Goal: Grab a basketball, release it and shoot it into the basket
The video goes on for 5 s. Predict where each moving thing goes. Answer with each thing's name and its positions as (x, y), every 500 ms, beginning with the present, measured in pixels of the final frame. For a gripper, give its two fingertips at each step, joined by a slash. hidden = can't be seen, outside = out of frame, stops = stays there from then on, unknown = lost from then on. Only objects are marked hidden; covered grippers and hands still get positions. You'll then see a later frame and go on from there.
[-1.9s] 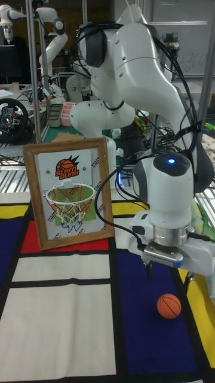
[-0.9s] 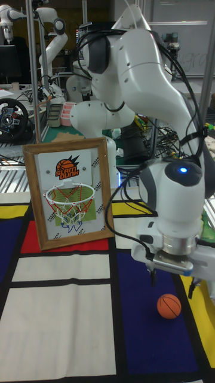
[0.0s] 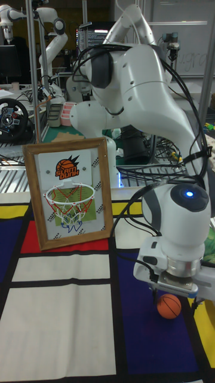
small orange basketball: (169, 306) (169, 306) (168, 304) (169, 305) (171, 306) (170, 303) (169, 298) (166, 293) (158, 285) (155, 281) (154, 281)
robot gripper: (155, 304)/(193, 315) (155, 305)/(192, 316) (154, 303)/(190, 313) (154, 303)/(190, 313) (157, 304)/(185, 313) (158, 302)/(183, 310) (157, 297)/(182, 305) (154, 292)/(179, 300) (145, 284)/(171, 292) (142, 280)/(167, 288) (141, 280)/(166, 288)

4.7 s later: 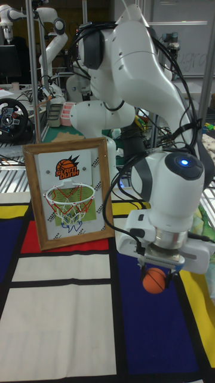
small orange basketball: (155, 281) (154, 281) (153, 280) (152, 275) (150, 271) (131, 249) (112, 227) (107, 220) (106, 217) (105, 217) (92, 202)
robot gripper: (141, 280)/(167, 288) (141, 280)/(166, 289) (140, 278)/(165, 288) (139, 273)/(163, 283) (138, 269)/(162, 279) (118, 248)/(143, 257) (99, 227)/(123, 234) (95, 219)/(119, 227) (94, 216)/(117, 224) (94, 215)/(116, 225) (80, 201)/(103, 209)

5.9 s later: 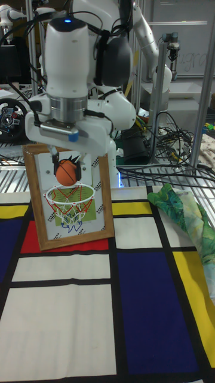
small orange basketball: (67, 174) (66, 176) (66, 177) (66, 179) (67, 181) (73, 205) (83, 244) (92, 283) hidden hidden hidden
robot gripper: (55, 175)/(79, 180) (55, 176)/(78, 181) (55, 177)/(77, 182) (55, 179)/(78, 183) (56, 181)/(79, 186) (55, 181)/(80, 186) (52, 179)/(80, 185) (49, 178)/(81, 185) (45, 179)/(80, 185) (40, 182)/(77, 186) (36, 183)/(75, 187)

